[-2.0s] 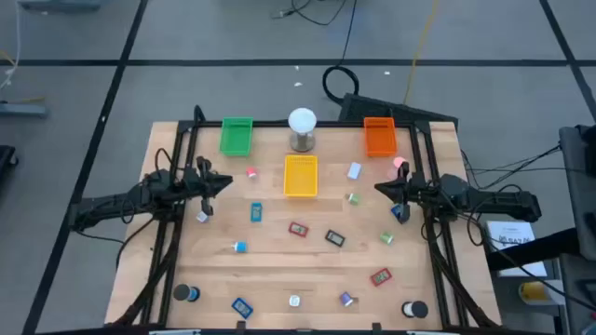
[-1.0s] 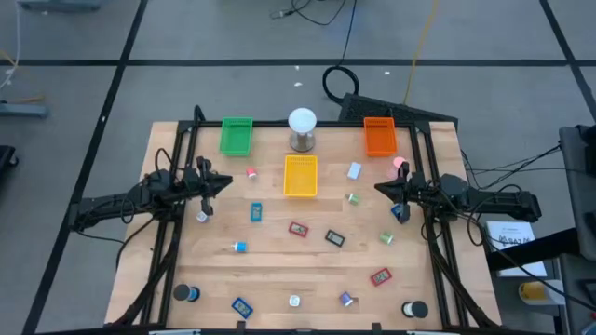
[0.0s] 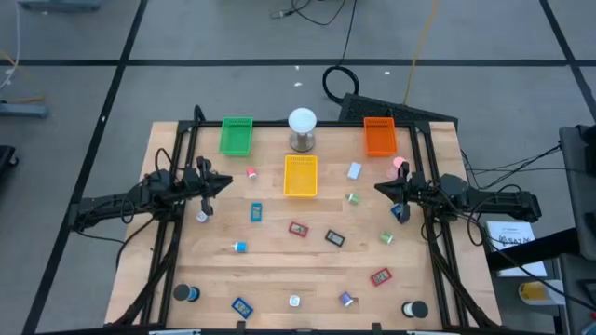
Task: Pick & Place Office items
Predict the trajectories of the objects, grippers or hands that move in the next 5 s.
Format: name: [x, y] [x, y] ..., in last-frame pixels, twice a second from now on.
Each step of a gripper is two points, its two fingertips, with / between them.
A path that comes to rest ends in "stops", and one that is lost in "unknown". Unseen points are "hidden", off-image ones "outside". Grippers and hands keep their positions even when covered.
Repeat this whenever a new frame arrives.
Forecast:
robot's left gripper: [233, 178]/[234, 180] [233, 178]/[234, 180] [228, 170]/[228, 172] [223, 158]/[223, 158] [211, 150]/[211, 151] [229, 157]/[229, 158] [234, 167]/[235, 167] [220, 170]/[227, 177] [216, 174]/[225, 183] [236, 187]/[239, 192] [254, 206]/[256, 212]

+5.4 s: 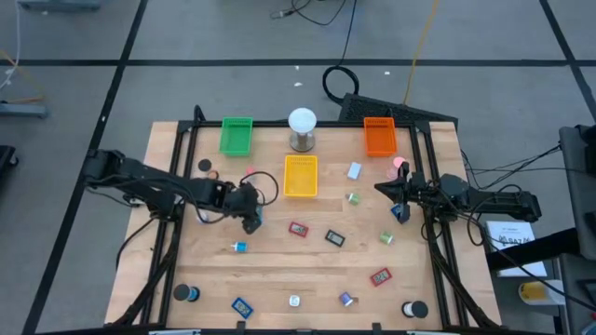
teal ink pad: [256, 212] hidden hidden hidden hidden hidden [245, 161] hidden hidden hidden [241, 133]
robot's left gripper: [250, 203]/[259, 215] [251, 206]/[262, 217] [253, 207]/[258, 216] [259, 201]/[267, 217] [259, 201]/[265, 213] [257, 202]/[264, 216] [249, 178]/[252, 184] [232, 133]/[239, 136] [231, 129]/[237, 131] [237, 130]/[243, 131] [237, 129]/[246, 131]

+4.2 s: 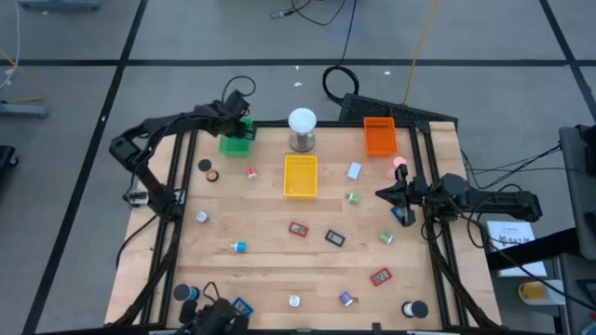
robot's left gripper: [234, 129]/[240, 131] [237, 130]/[244, 131] [238, 125]/[247, 127] [236, 124]/[247, 128] [262, 142]/[264, 144] [270, 183]/[270, 185] [269, 188]/[269, 191] stops
robot's right gripper: [373, 198]/[373, 198] [373, 198]/[373, 198] [373, 198]/[373, 198] [373, 198]/[373, 198] [374, 195]/[374, 195] [356, 193]/[356, 193] [351, 200]/[355, 193] [350, 202]/[357, 192] [350, 203]/[355, 194] [349, 202]/[352, 196] [324, 210]/[327, 204]

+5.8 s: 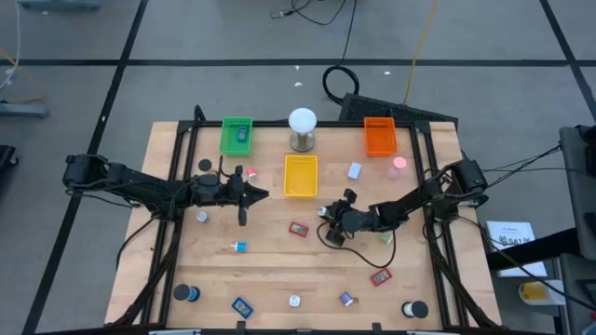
small green bottle with white cap: [324, 212] [324, 213] [319, 211] [316, 213] [313, 214] [311, 216] [311, 216] [314, 215] [316, 212] hidden hidden
robot's left gripper: [269, 193]/[269, 195] [269, 193]/[269, 195] [291, 205]/[291, 207] [300, 210]/[301, 212] [299, 213]/[299, 215] [304, 212]/[304, 214] [304, 212]/[305, 214] [305, 214]/[305, 216] [287, 210]/[287, 212] [275, 208]/[276, 210] [273, 200]/[273, 202]
robot's right gripper: [320, 217]/[323, 209] [321, 217]/[324, 210] [314, 216]/[316, 209] [312, 217]/[313, 210] [307, 219]/[309, 212] [307, 221]/[309, 213] [307, 221]/[309, 213] [307, 223]/[310, 210] [315, 211]/[319, 199] [322, 208]/[323, 205] [314, 216]/[321, 204]

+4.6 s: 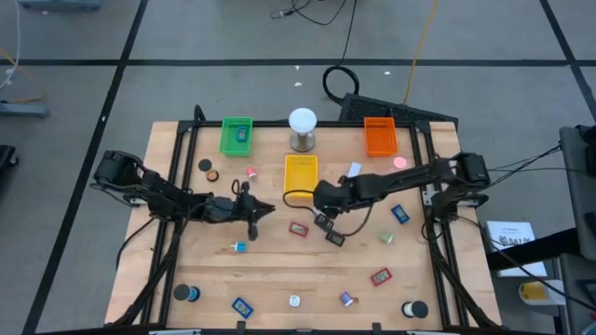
robot's left gripper: [275, 206]/[276, 208] [269, 199]/[269, 201] [260, 195]/[261, 197] stops
robot's right gripper: [322, 209]/[324, 206] [313, 215]/[321, 203] [311, 216]/[318, 204] [311, 216]/[315, 209] [308, 201]/[312, 194] [302, 173]/[305, 167] [299, 176]/[300, 170] [302, 173]/[303, 167] stops

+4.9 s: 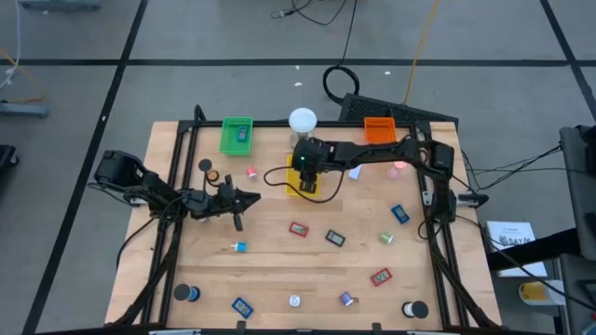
robot's left gripper: [260, 195]/[261, 197] [260, 196]/[261, 198] [261, 197]/[261, 199] [274, 205]/[274, 207] [278, 214]/[279, 216] stops
robot's right gripper: [299, 171]/[301, 163] [309, 173]/[309, 172] [321, 185]/[321, 185] [339, 187]/[339, 187] [364, 180]/[365, 178] [393, 171]/[401, 166] [397, 164]/[412, 158] [392, 164]/[409, 158] [387, 167]/[401, 161] [386, 168]/[396, 164] [375, 133]/[385, 130]

